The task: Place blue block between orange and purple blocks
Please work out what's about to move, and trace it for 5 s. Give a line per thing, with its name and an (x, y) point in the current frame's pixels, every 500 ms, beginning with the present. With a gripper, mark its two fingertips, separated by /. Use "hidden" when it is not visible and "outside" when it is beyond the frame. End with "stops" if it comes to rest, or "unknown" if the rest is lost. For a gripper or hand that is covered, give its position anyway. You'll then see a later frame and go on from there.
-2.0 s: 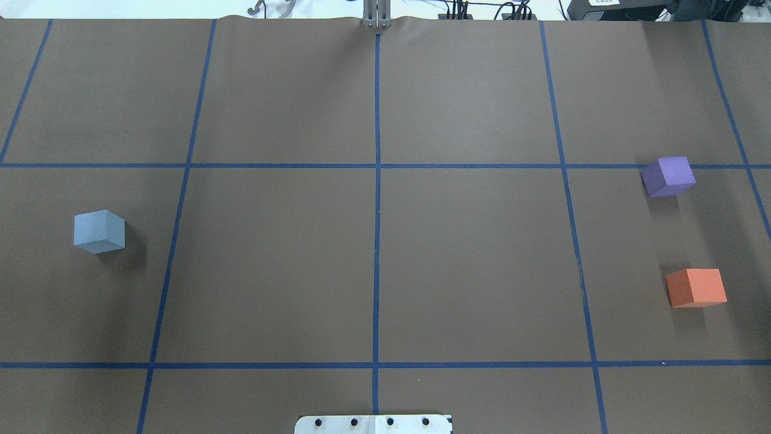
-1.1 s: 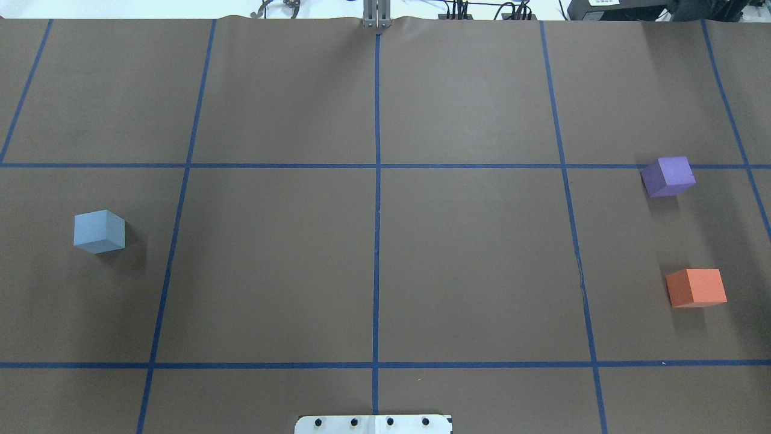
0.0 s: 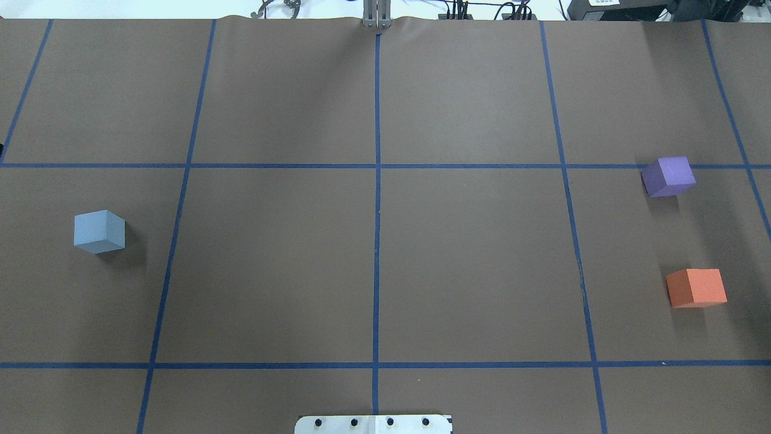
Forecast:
blue block: (99, 231) (99, 231) (99, 231) (99, 231) (99, 231) (100, 231) (110, 232) (171, 205) (281, 195) (365, 194) (375, 213)
robot's left gripper: outside (17, 184)/(70, 178) (63, 209)/(112, 203) (68, 215)/(116, 210) (73, 227)/(121, 223) (81, 232)/(117, 228) (95, 233)/(124, 230) (152, 202)/(183, 199) (268, 192)/(299, 192) (348, 191)/(377, 191) (362, 211)/(388, 212)

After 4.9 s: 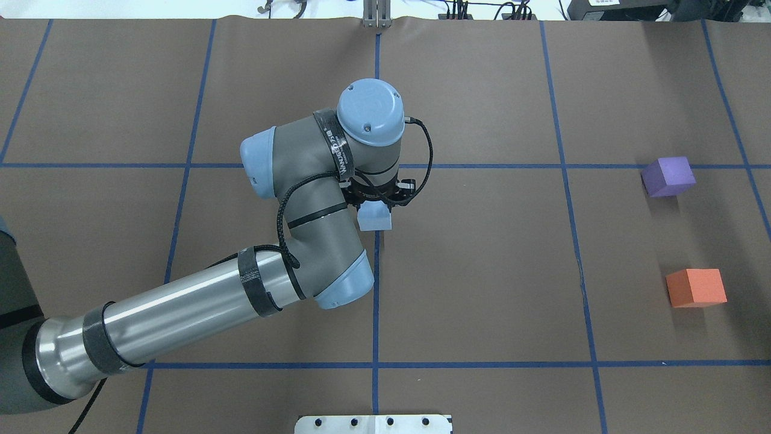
robot's left gripper: (360, 207)/(386, 207) (364, 219)/(390, 221) (355, 214)/(400, 217) (338, 182)/(386, 180) (238, 163)/(292, 166) (121, 147)/(176, 157) outside/(50, 140) outside stops
robot's right gripper: outside outside outside (697, 29)/(758, 40) (551, 75)/(619, 87) (400, 151)/(461, 156) (337, 184)/(388, 188) (338, 204)/(385, 206) (352, 217)/(397, 217) (352, 226)/(395, 225) (358, 228)/(385, 228)

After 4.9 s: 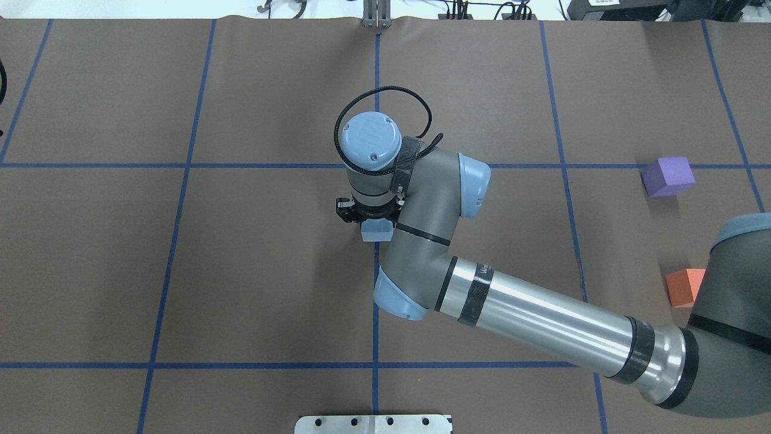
blue block: (378, 222) (394, 183) (476, 133) (662, 96) (744, 155) (746, 189) (725, 206) (717, 211) (705, 208) (693, 219) (686, 229)
robot's right gripper: (357, 228)/(387, 227) (353, 207)/(383, 208) (435, 133)/(472, 137) (627, 95)/(662, 97) (729, 169)/(762, 166) (719, 193)/(749, 190) (693, 214)/(721, 210) (688, 219)/(715, 215) (673, 214)/(700, 212) (665, 226)/(691, 225) (657, 237)/(683, 235)

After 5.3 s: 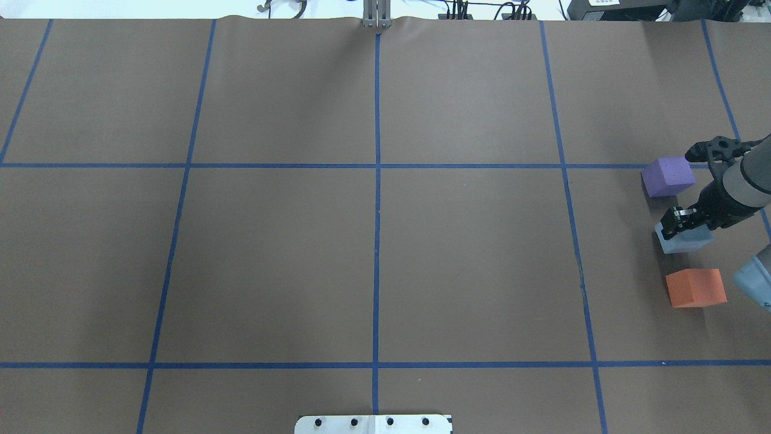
robot's right gripper: (656, 239)/(682, 237) (654, 240)/(690, 237) (662, 219)/(705, 217) (737, 171)/outside outside outside outside outside outside outside outside

